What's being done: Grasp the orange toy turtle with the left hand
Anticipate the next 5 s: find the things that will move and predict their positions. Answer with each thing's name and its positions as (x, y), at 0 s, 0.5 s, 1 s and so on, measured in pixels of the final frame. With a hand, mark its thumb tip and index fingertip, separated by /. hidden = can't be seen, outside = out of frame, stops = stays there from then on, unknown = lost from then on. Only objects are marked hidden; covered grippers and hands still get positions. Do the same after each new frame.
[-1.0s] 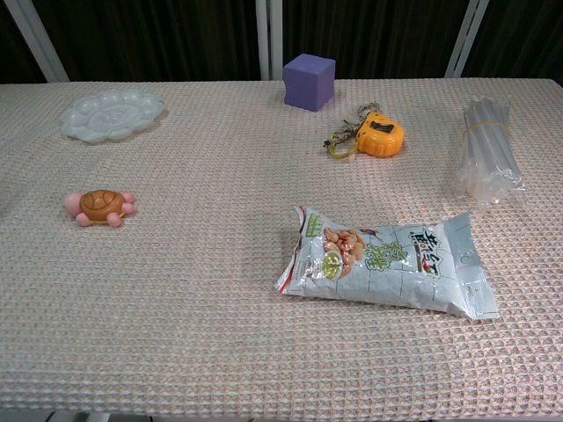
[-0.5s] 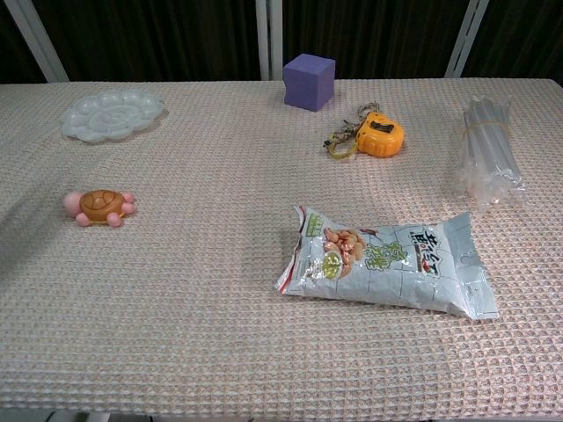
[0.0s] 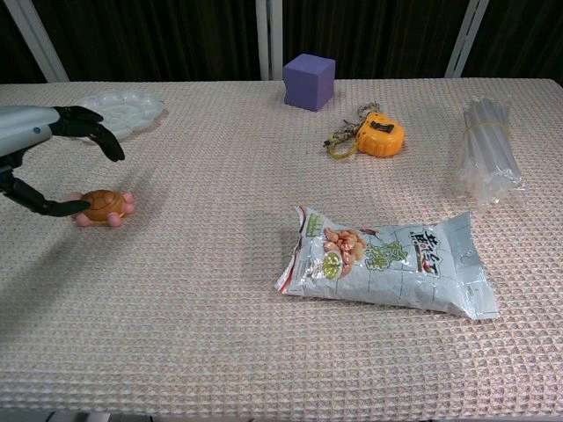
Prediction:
orange toy turtle: (100, 207) (97, 211) (91, 215) (95, 215) (96, 214) (92, 210) (89, 211) (98, 211) (95, 211) (90, 213) (87, 214)
left robot hand: (89, 205)/(115, 160) (97, 215)/(106, 185) (104, 216)/(97, 198) (102, 222)/(111, 188) (91, 230)/(106, 187) (94, 222)/(72, 197) (85, 220)/(58, 184) (66, 217)/(95, 146) (91, 215)/(100, 182) (98, 215)/(85, 197) (97, 214)/(81, 196)

